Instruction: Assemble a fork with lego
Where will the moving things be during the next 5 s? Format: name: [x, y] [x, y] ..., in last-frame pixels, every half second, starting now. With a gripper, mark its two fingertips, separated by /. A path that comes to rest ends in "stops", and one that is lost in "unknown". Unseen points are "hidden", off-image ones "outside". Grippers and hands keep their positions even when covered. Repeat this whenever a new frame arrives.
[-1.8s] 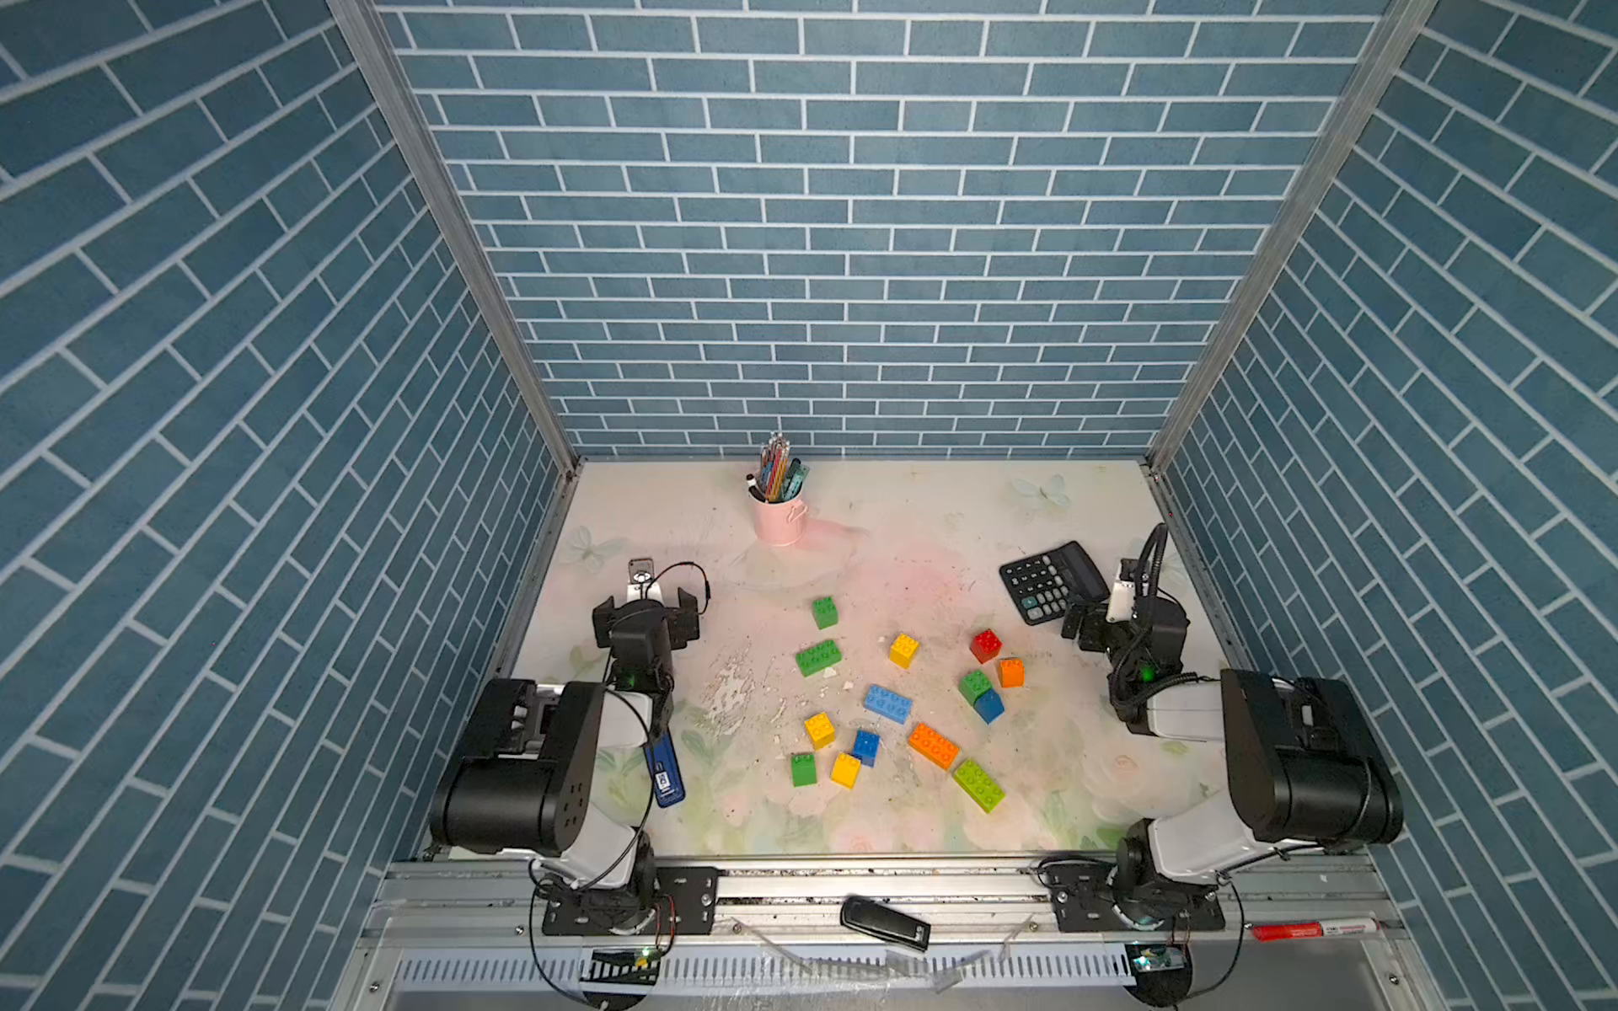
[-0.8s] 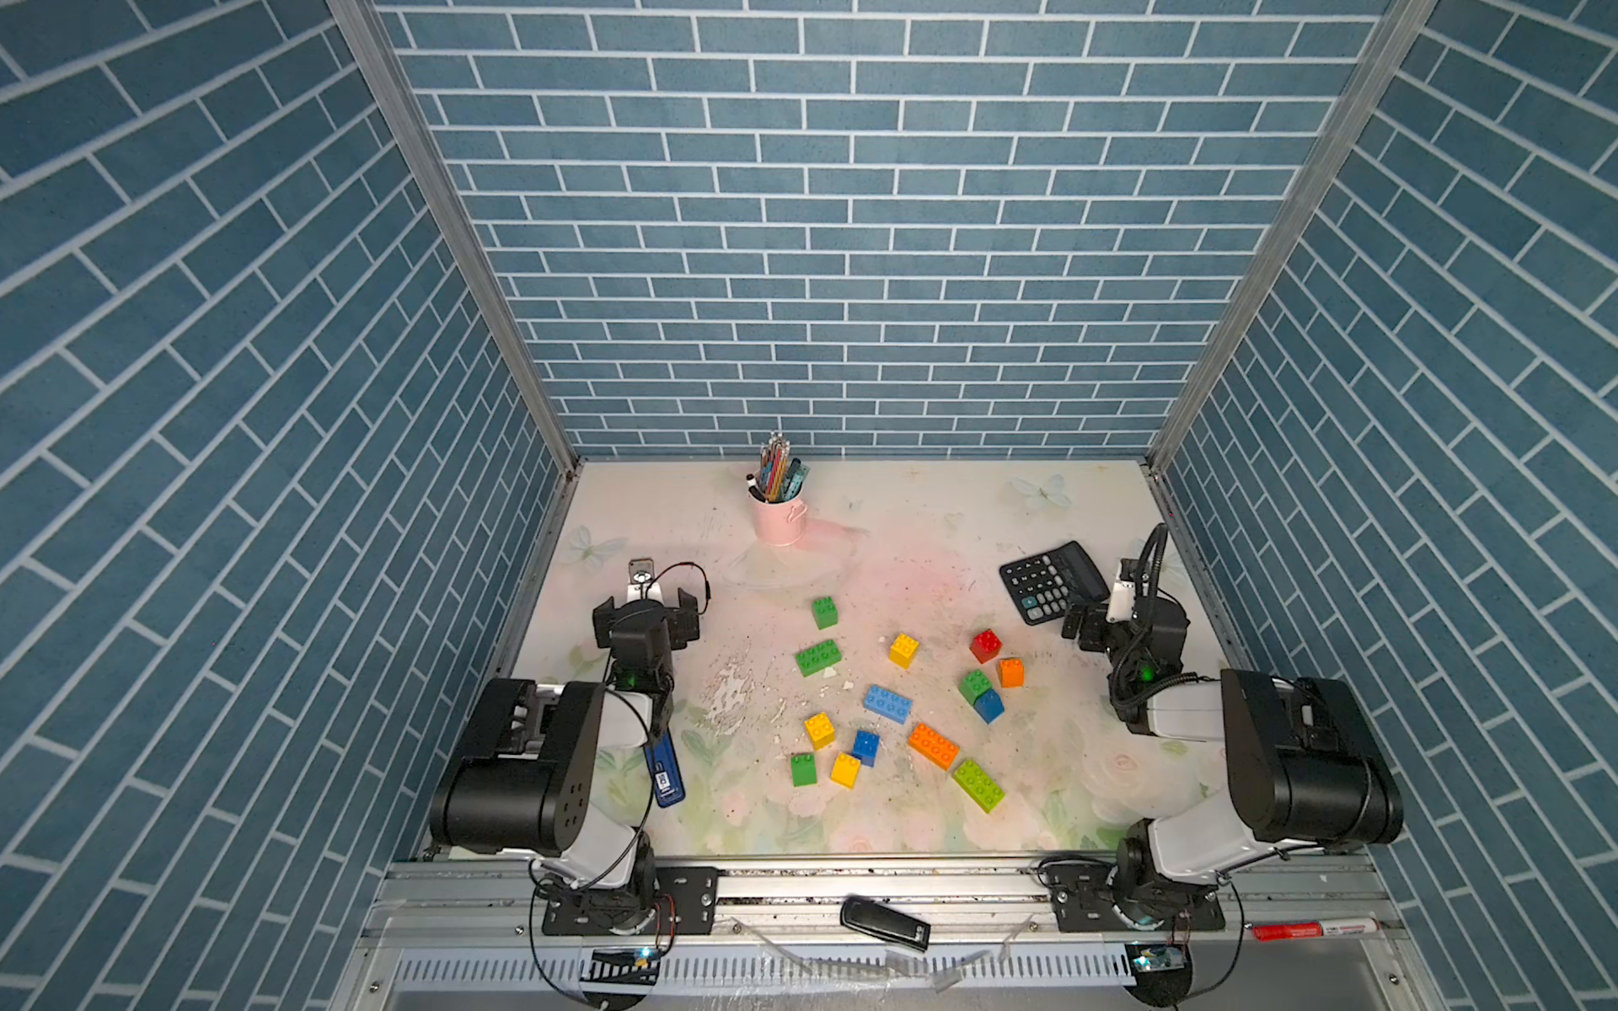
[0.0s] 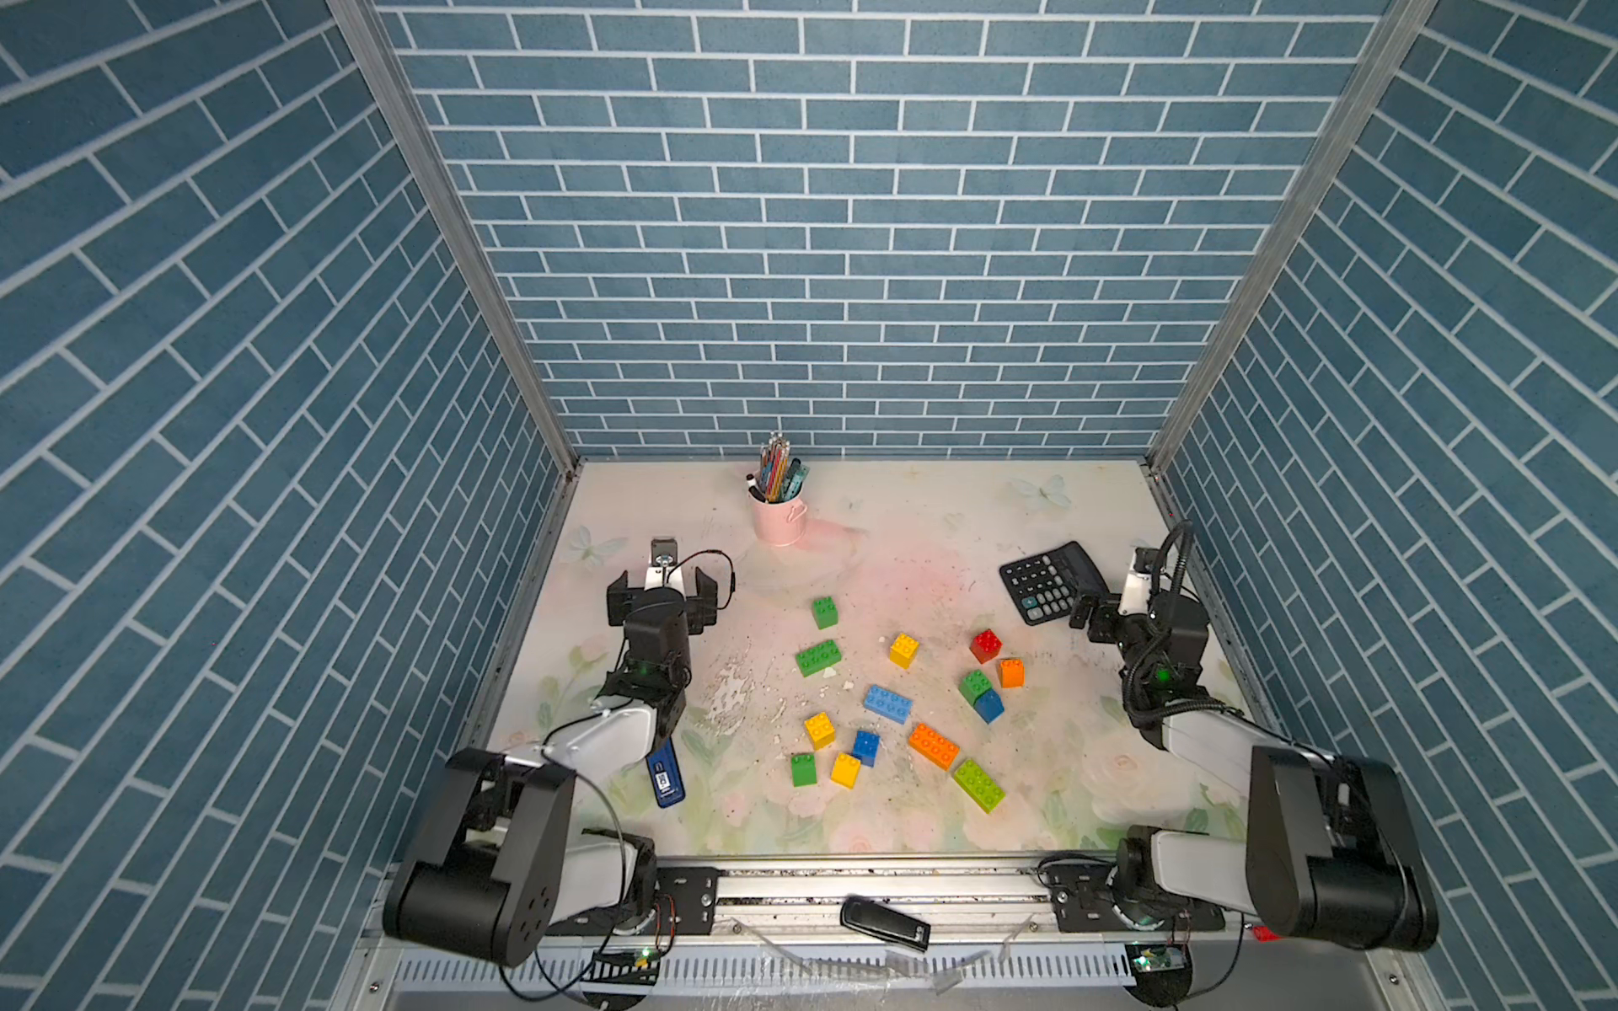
red square brick: [986, 645] [986, 645] [986, 645] [986, 645] [986, 645] [987, 645] [990, 651] [992, 676] [985, 680] stops
robot's left gripper: [629, 573]/[695, 571] [642, 561]/[707, 546] [783, 597]/[846, 605] [848, 630]/[908, 644] [858, 638]/[913, 651] [861, 638]/[914, 650] [859, 640]/[913, 652] [866, 667]/[920, 678] stops
robot's right gripper: [1079, 580]/[1142, 584] [1080, 546]/[1134, 567] [995, 627]/[1031, 633] [977, 647]/[1007, 641] [977, 646]/[1001, 638] [977, 649]/[995, 643] [982, 645]/[1000, 638] [984, 682]/[1002, 673] [974, 682]/[991, 673] stops

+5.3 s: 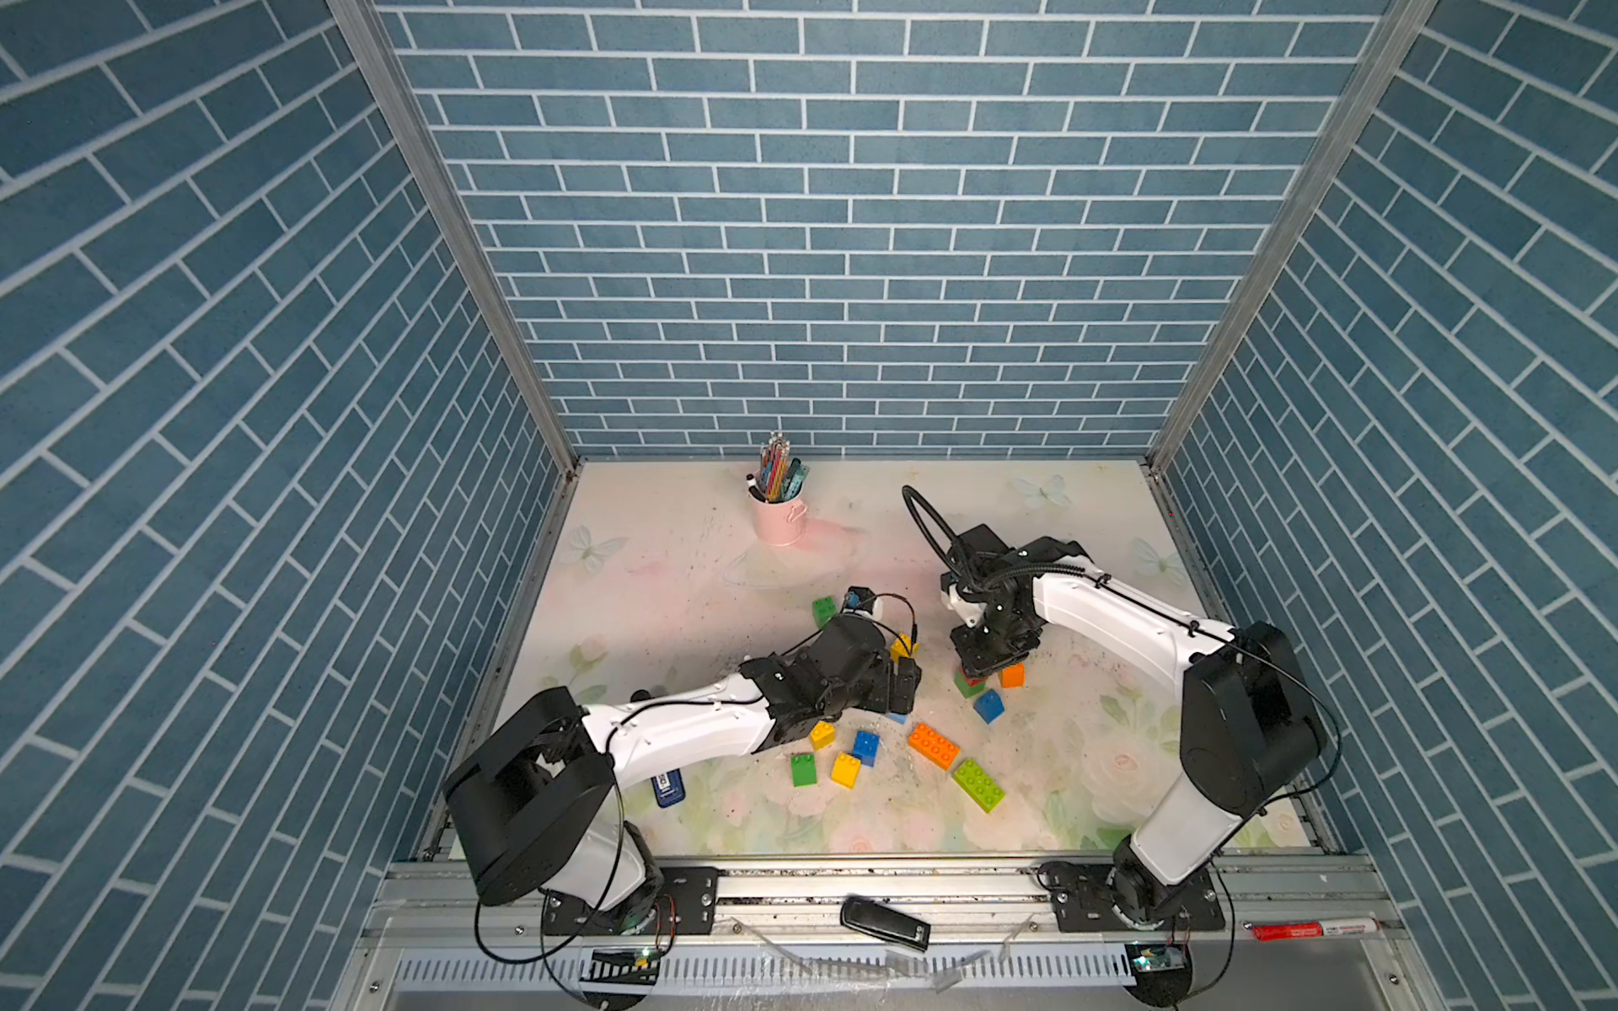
red square brick: [978, 675] [978, 675] [978, 675] [978, 675] [972, 673] hidden hidden hidden [910, 670] stops
green square brick: [971, 685] [971, 685] [971, 685] [971, 685] [967, 683] [959, 674] [939, 674] [908, 682] stops
robot's left gripper: [862, 665]/[919, 675] [862, 666]/[919, 676] [862, 665]/[919, 675] [853, 655]/[910, 663] [808, 654]/[864, 655] [811, 657]/[866, 658] [807, 655]/[861, 654] [794, 657]/[849, 656] [800, 659]/[857, 664] [821, 697]/[878, 704] [819, 694]/[875, 698]
robot's right gripper: [968, 675]/[986, 667] [970, 679]/[989, 672] [967, 678]/[986, 671] [967, 678]/[986, 672] [961, 676]/[981, 670] [950, 662]/[970, 657] [932, 676]/[950, 669] [897, 679]/[922, 667] [917, 688]/[952, 670] [932, 760]/[958, 741] [932, 763]/[956, 745]

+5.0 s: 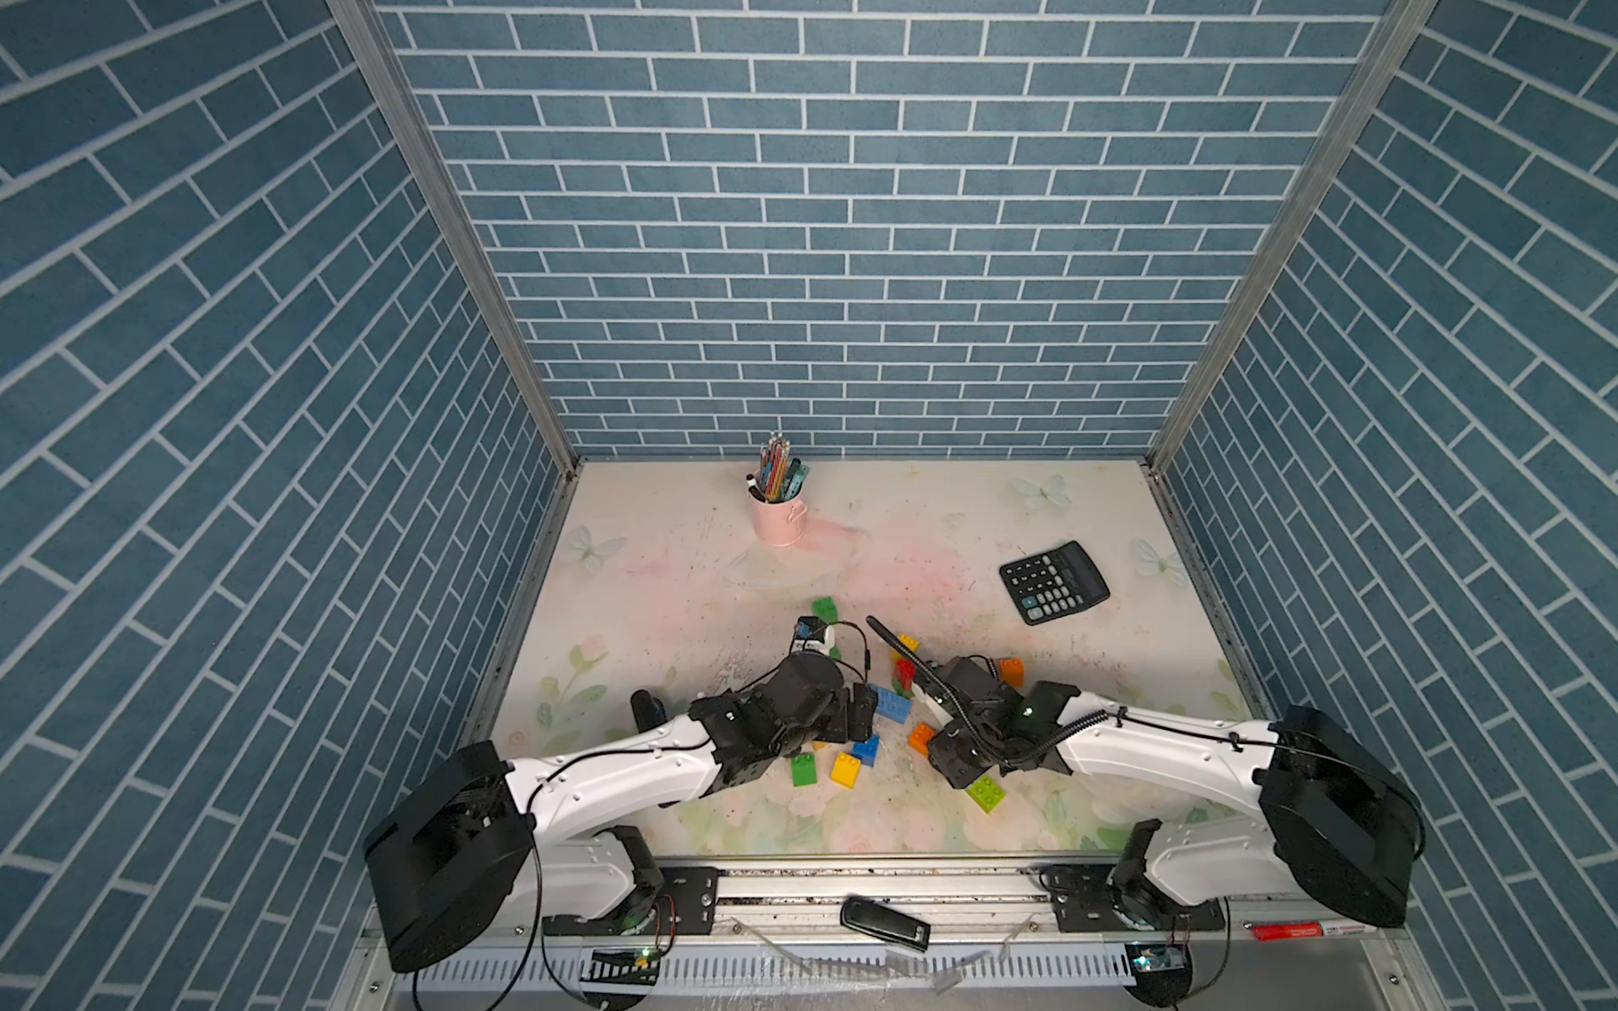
long orange brick: [933, 746] [938, 738] [943, 730] [963, 640] [919, 650] hidden hidden hidden hidden hidden [909, 659]
robot's left gripper: [819, 694]/[875, 698] [817, 692]/[873, 696] [811, 684]/[867, 686] [831, 637]/[882, 633] [818, 647]/[863, 637] stops
robot's right gripper: [932, 763]/[956, 745] [929, 758]/[948, 743] [939, 747]/[956, 736] [946, 650]/[965, 644] [903, 649]/[921, 641] stops

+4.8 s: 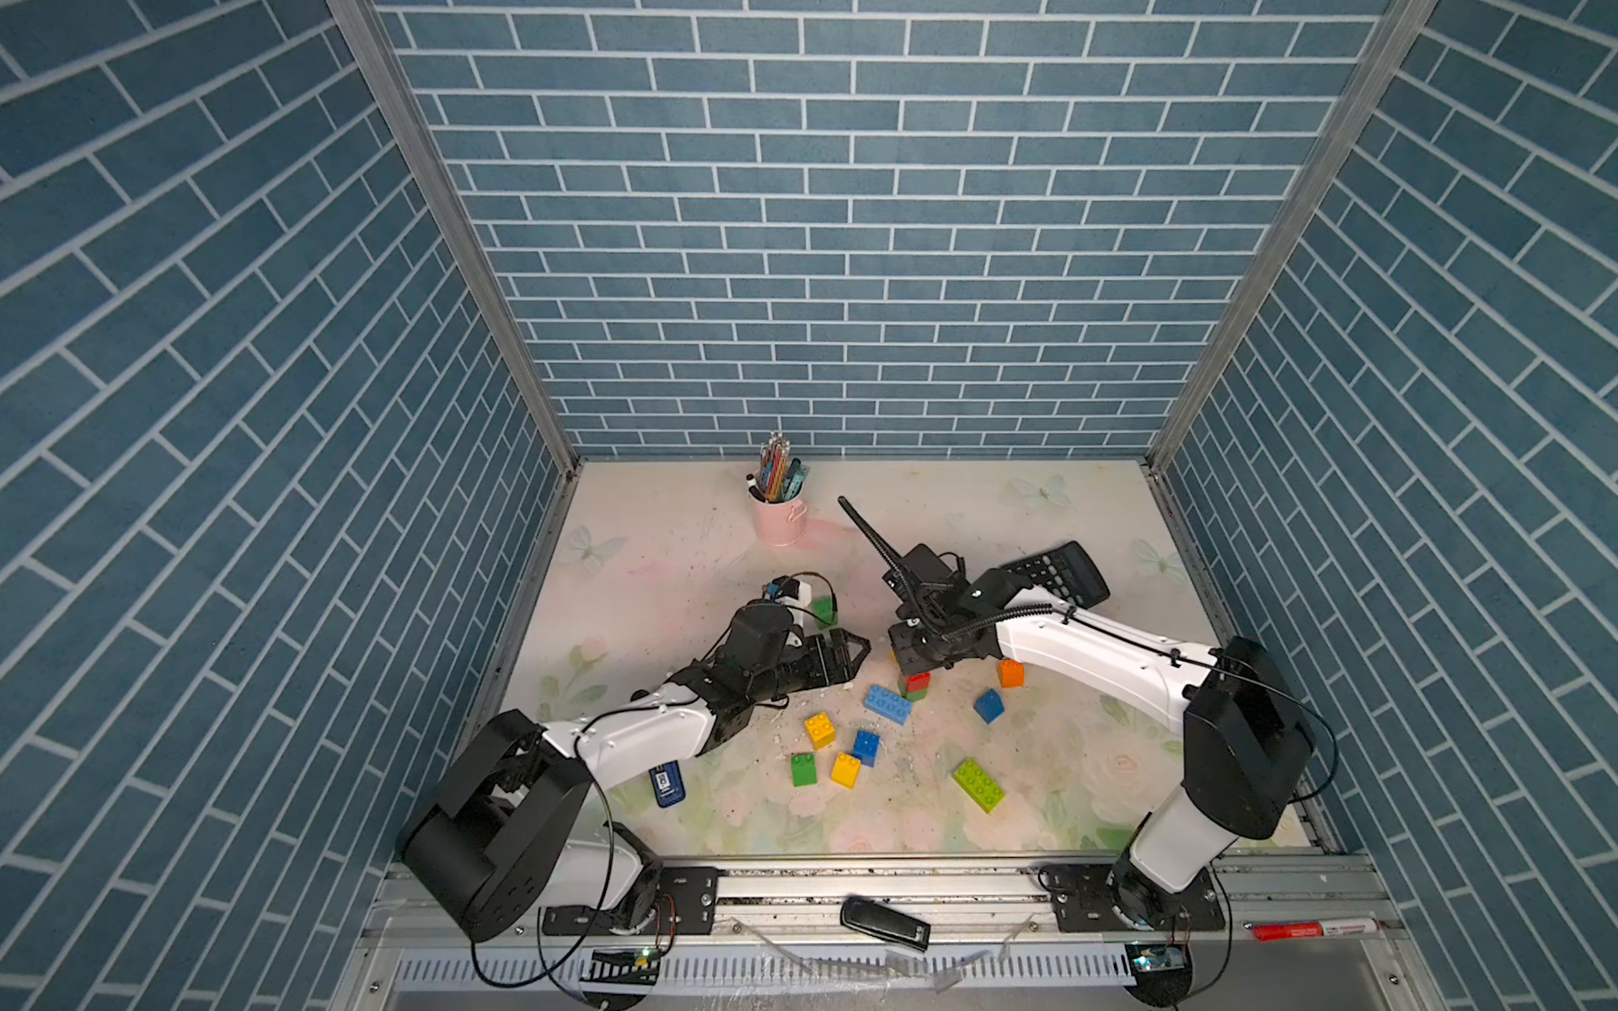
red square brick: [915, 680] [917, 681] [921, 683] [923, 685] [921, 684] [908, 676] [880, 660] [880, 659] [880, 655] [880, 655] hidden
green square brick: [913, 690] [914, 692] [918, 695] [920, 695] [919, 695] [906, 688] [877, 670] stops
long orange brick: [910, 660] [909, 658] [910, 660] hidden hidden hidden [867, 632] stops
robot's left gripper: [826, 655]/[868, 646] [824, 655]/[867, 647] [821, 658]/[864, 651] [821, 657]/[865, 650] [820, 656]/[864, 649] [794, 637]/[839, 627] [777, 640]/[822, 629] [775, 647]/[822, 636] [812, 664]/[861, 662] [790, 669]/[836, 658] [784, 665]/[829, 653]
robot's right gripper: [903, 660]/[921, 654] [896, 663]/[913, 654] [910, 667]/[929, 660] [909, 666]/[929, 660] [908, 664]/[927, 658] [886, 657]/[903, 647] [861, 638]/[877, 627] [850, 637]/[876, 618] [896, 677]/[921, 659] [878, 714]/[900, 692] [871, 712]/[891, 691]

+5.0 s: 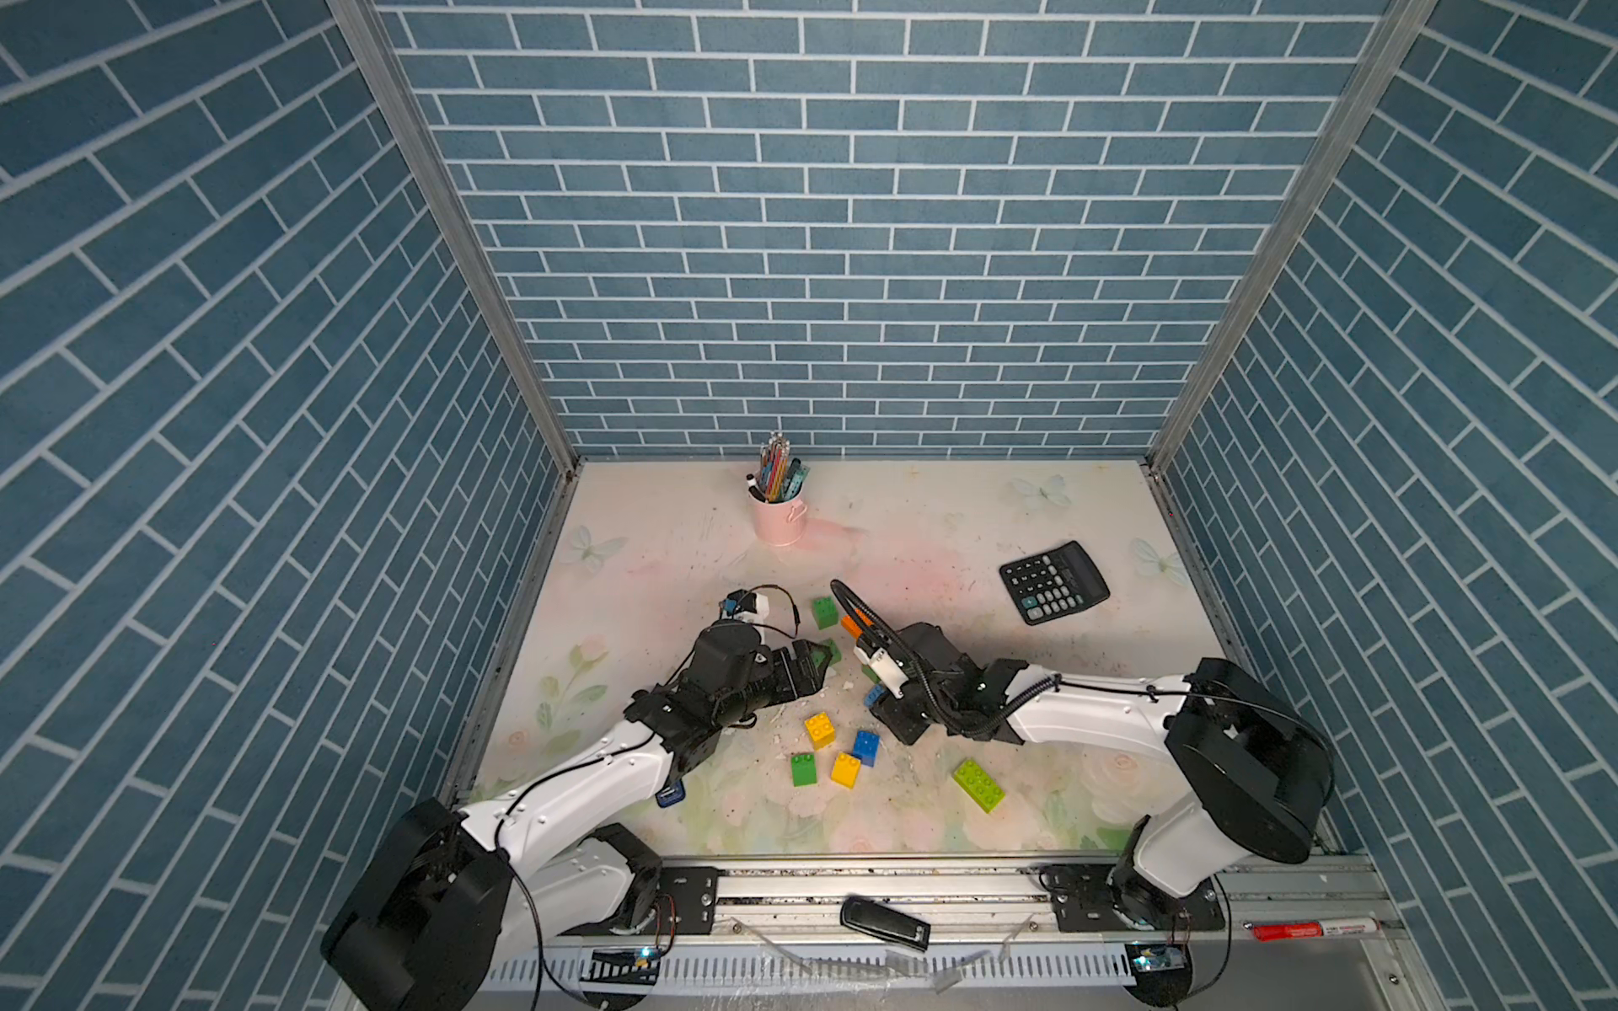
long light blue brick: [887, 705] [889, 707] [910, 726] [913, 728] hidden hidden hidden hidden hidden [915, 666] [907, 662]
robot's left gripper: [784, 665]/[829, 653] [785, 670]/[830, 658] [793, 672]/[838, 663] [792, 673]/[837, 661] [790, 672]/[835, 660] [791, 670]/[835, 658] [791, 672]/[835, 659] [795, 623]/[837, 610] [808, 608]/[840, 597] stops
robot's right gripper: [872, 713]/[891, 692] [879, 713]/[892, 698] [904, 736]/[916, 721] [897, 739]/[913, 720] [893, 740]/[909, 722] [891, 738]/[907, 720] [891, 733]/[904, 719] [918, 693]/[935, 682] [903, 663]/[919, 651] [892, 660]/[907, 647] [886, 660]/[900, 648]

